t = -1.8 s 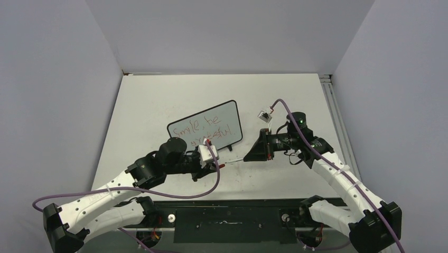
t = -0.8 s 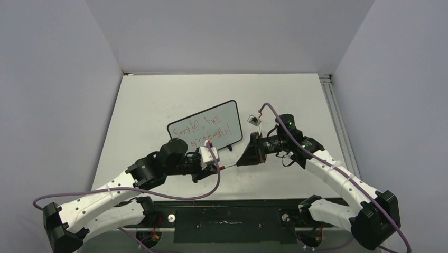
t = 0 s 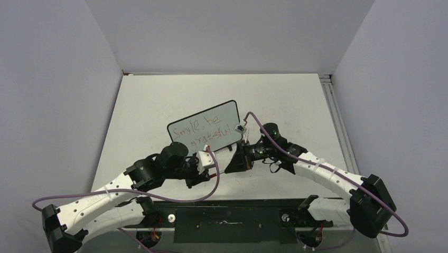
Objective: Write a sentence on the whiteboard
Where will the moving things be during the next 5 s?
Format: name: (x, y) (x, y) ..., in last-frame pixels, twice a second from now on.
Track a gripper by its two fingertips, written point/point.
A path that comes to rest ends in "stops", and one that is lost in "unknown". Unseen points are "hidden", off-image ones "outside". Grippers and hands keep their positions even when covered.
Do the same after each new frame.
white marker pen: (230, 171) (226, 173) (223, 176) (223, 176) (228, 170) (241, 159) (250, 152) stops
red marker cap: (213, 175) (209, 179) (206, 182) (206, 182) (193, 183) (178, 187) hidden (178, 189) (178, 189) (179, 187) (192, 184)
robot's left gripper: (209, 175)/(210, 178) (206, 179)/(207, 181) (204, 182)/(205, 184) (204, 183)/(204, 185) (209, 157)/(214, 168) (197, 161)/(208, 167) (178, 183)/(187, 180) (173, 191)/(180, 186) (170, 191)/(175, 186) (174, 186)/(177, 184) (180, 179)/(181, 178)
robot's right gripper: (225, 172)/(225, 171) (221, 175)/(222, 174) (218, 178)/(219, 177) (218, 179)/(219, 178) (226, 168)/(227, 167) (239, 159)/(241, 158) (250, 150)/(252, 149) stops

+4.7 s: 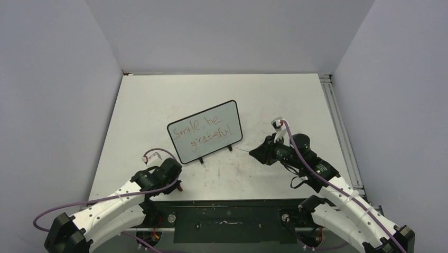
white marker pen: (251, 152) (247, 151) (253, 147) (265, 145) (269, 145) (269, 145) (270, 145) (270, 145) (271, 145) (272, 145) (266, 148)
red marker cap: (179, 187) (200, 182) (212, 180) (213, 180) hidden hidden hidden hidden hidden hidden hidden
robot's left gripper: (176, 185)/(177, 184) (189, 163)/(190, 162) (196, 162)/(202, 158) (205, 175)/(216, 173) (207, 178)/(219, 179) (209, 174)/(219, 180) (209, 177)/(217, 183) (211, 181)/(217, 186) (211, 178)/(218, 182) (212, 179)/(214, 180) (211, 164)/(212, 165)
robot's right gripper: (250, 152)/(253, 151) (249, 150)/(252, 149) (252, 146)/(255, 146) (266, 144)/(269, 144) (267, 146)/(270, 145) (268, 146)/(271, 146) (268, 146)/(271, 145) (269, 146)/(272, 145) (269, 146)/(273, 145) (270, 146)/(274, 145) (264, 146)/(268, 146)

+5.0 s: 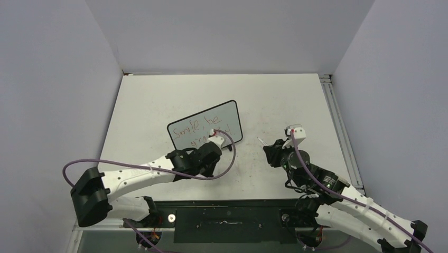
white marker pen: (267, 147) (255, 150) (247, 157) (242, 166) (239, 171) stops
red marker cap: hidden (211, 168) (213, 170) (216, 174) (217, 175) stops
robot's left gripper: (211, 168)/(212, 168) (205, 158)/(206, 160) (213, 173)/(214, 175) (216, 174)/(217, 176) stops
robot's right gripper: (265, 147)/(268, 146) (259, 142)/(261, 141) (245, 162)/(246, 161) (242, 168)/(243, 166) (240, 170)/(241, 168) stops

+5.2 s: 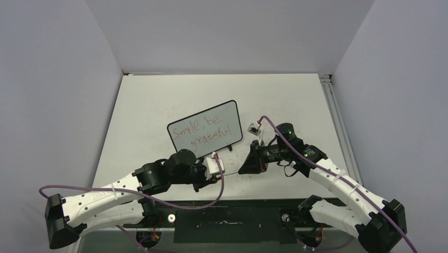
white marker pen: (237, 173) (237, 173) (236, 173) (236, 174) (234, 174) (232, 176) (231, 178) stops
red marker cap: (218, 178) (218, 178) (216, 178) (216, 179) (216, 179) (215, 181) (214, 183) stops
robot's left gripper: (216, 178)/(217, 180) (216, 178)/(216, 180) (216, 178)/(216, 180) (216, 179)/(217, 181) (216, 178)/(217, 180) (217, 179)/(217, 181) (214, 182)/(215, 183) (213, 184)/(213, 186) stops
robot's right gripper: (239, 172)/(240, 170) (239, 172)/(239, 171) (238, 173)/(239, 171) (238, 173)/(239, 172) (235, 174)/(236, 173) (231, 177)/(232, 175) (227, 180)/(228, 178) (226, 182)/(227, 180) stops

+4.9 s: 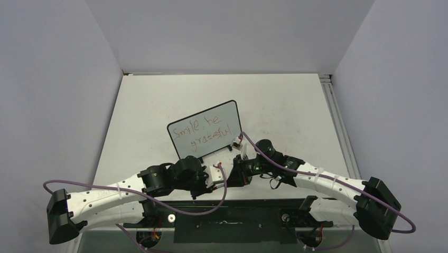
white marker pen: (229, 184) (230, 173) (234, 167) (239, 160) (239, 146) (239, 145) (239, 144) stops
red marker cap: (213, 188) (214, 174) (218, 166) (223, 154) (222, 138) (222, 138) (222, 137) (220, 135) stops
robot's left gripper: (212, 188)/(213, 190) (212, 173)/(213, 175) (211, 154)/(214, 162) (204, 139)/(218, 155) (204, 127)/(215, 128) (215, 128)/(222, 128) (221, 128)/(222, 128) stops
robot's right gripper: (224, 186)/(225, 184) (228, 172)/(229, 171) (231, 166)/(232, 165) (237, 160)/(239, 159) (238, 146)/(239, 144) (237, 146)/(238, 144) (235, 144)/(235, 142) (234, 143)/(235, 141) stops

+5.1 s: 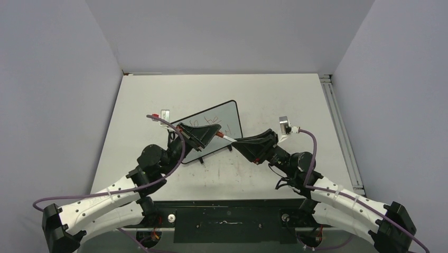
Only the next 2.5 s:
white marker pen: (237, 142) (258, 139) (264, 153) (263, 160) (262, 163) (260, 166)
red marker cap: (220, 134) (249, 130) (259, 145) (259, 151) (258, 152) (256, 154)
robot's left gripper: (220, 126)/(221, 126) (189, 118)/(205, 118) (152, 127)/(172, 125) (142, 129)/(163, 125) (135, 129)/(159, 124) (130, 132)/(154, 125)
robot's right gripper: (233, 141)/(234, 139) (257, 136)/(260, 135) (263, 152)/(267, 152) (259, 156)/(272, 158) (263, 137)/(283, 139) (291, 126)/(313, 131)

